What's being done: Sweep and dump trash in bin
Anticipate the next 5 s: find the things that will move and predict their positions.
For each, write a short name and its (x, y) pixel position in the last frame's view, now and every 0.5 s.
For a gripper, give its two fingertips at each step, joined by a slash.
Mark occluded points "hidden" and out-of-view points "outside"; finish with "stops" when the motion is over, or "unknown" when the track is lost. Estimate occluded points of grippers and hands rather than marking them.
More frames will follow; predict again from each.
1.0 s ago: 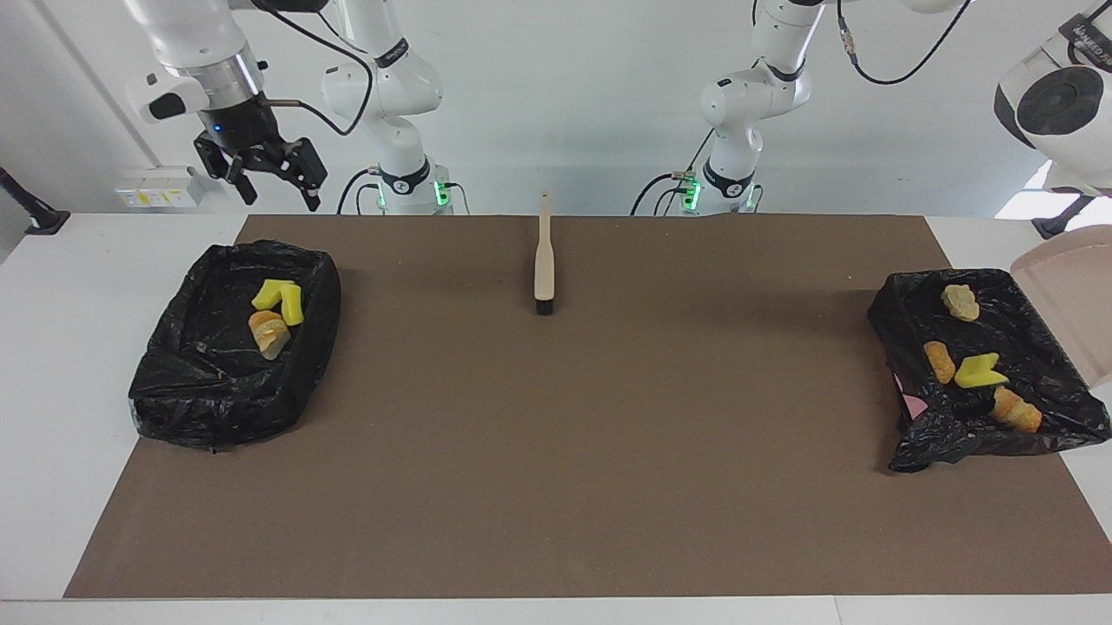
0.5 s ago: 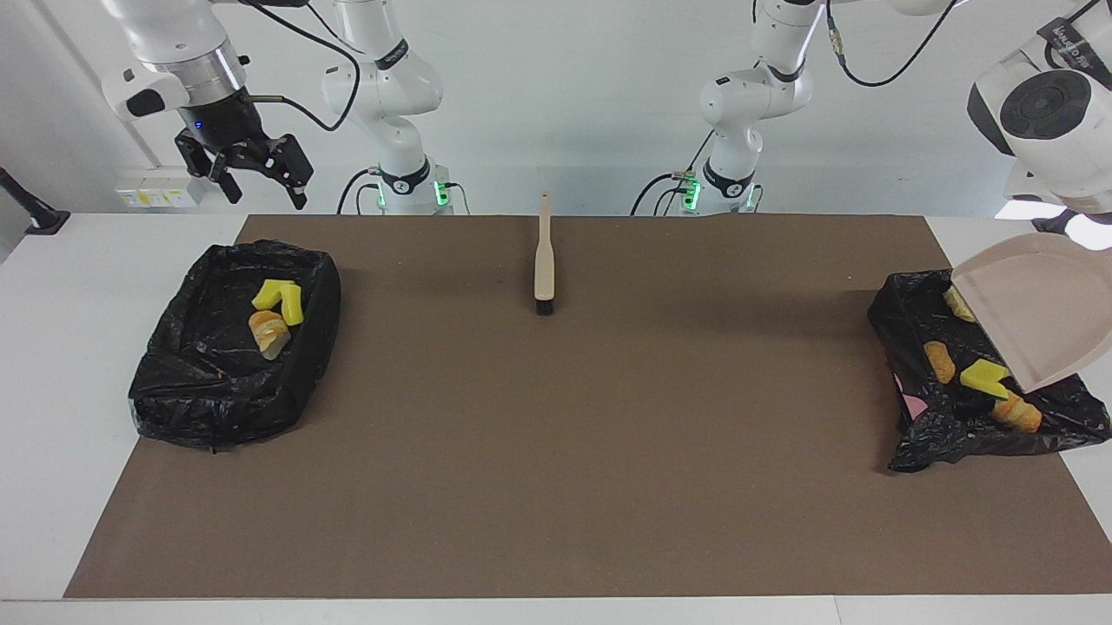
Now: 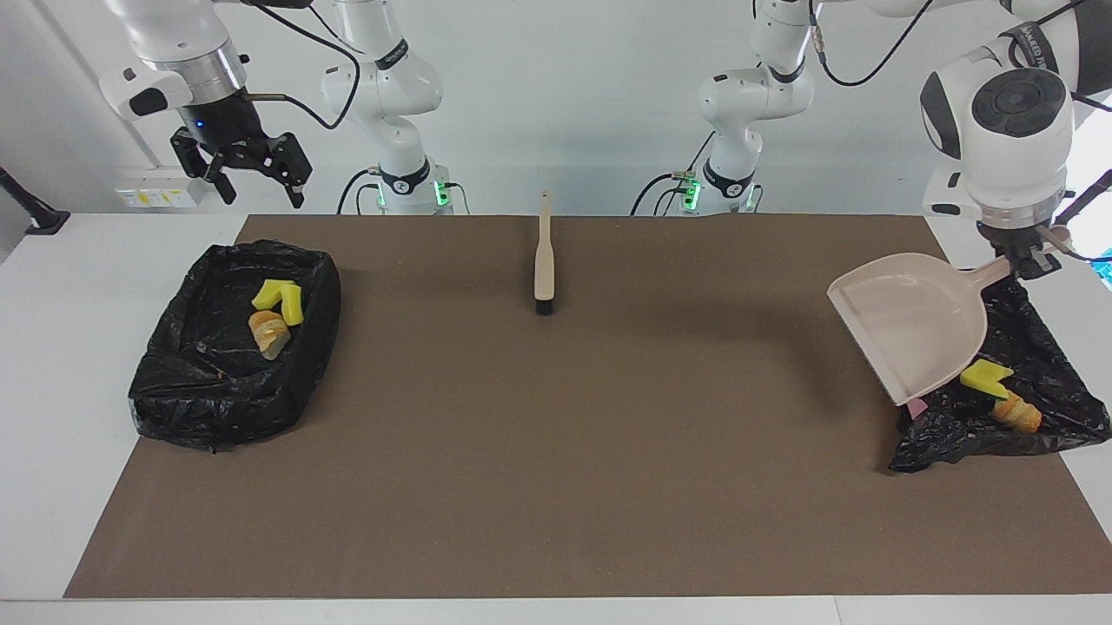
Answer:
beige dustpan: (916, 321) (780, 335) (692, 359) (619, 375) (567, 382) (544, 387) (535, 387) stops
robot's left gripper: (1004, 259)/(1018, 273) (845, 270)/(859, 282) (735, 284)/(750, 291) (642, 301)/(657, 306) (574, 312)/(590, 315) (541, 322)/(556, 323) (532, 333)/(573, 336) (608, 356)/(659, 356) (696, 362)/(752, 364) (763, 346)/(821, 349) (819, 311)/(878, 312)

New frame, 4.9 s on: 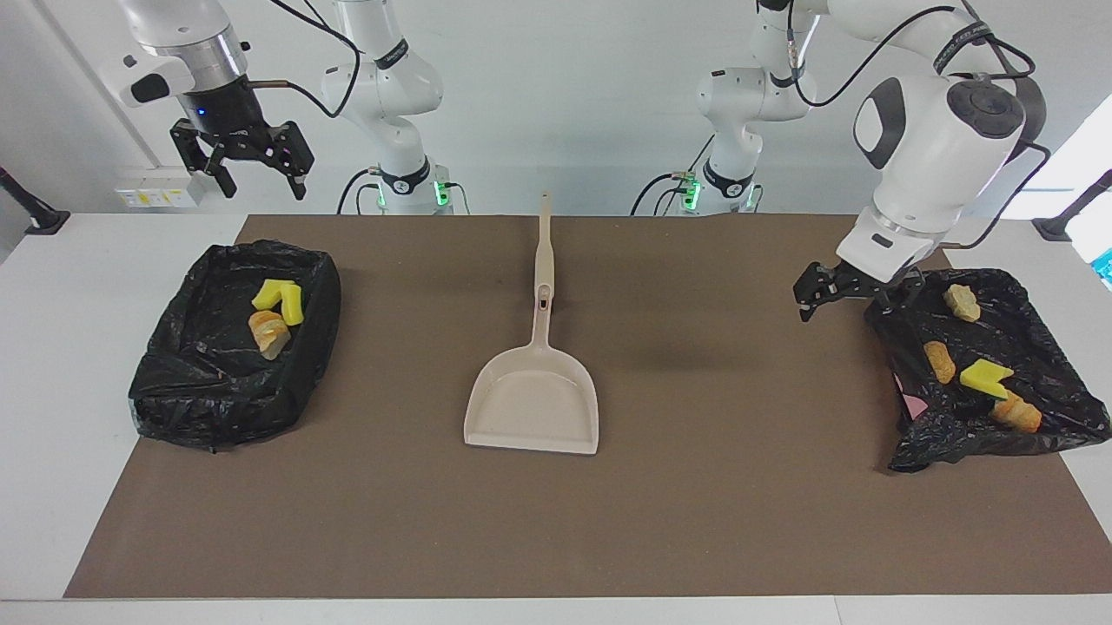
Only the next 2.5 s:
robot's left gripper: (807, 318)/(867, 320) (856, 267)/(915, 265) (851, 233)/(909, 231) stops

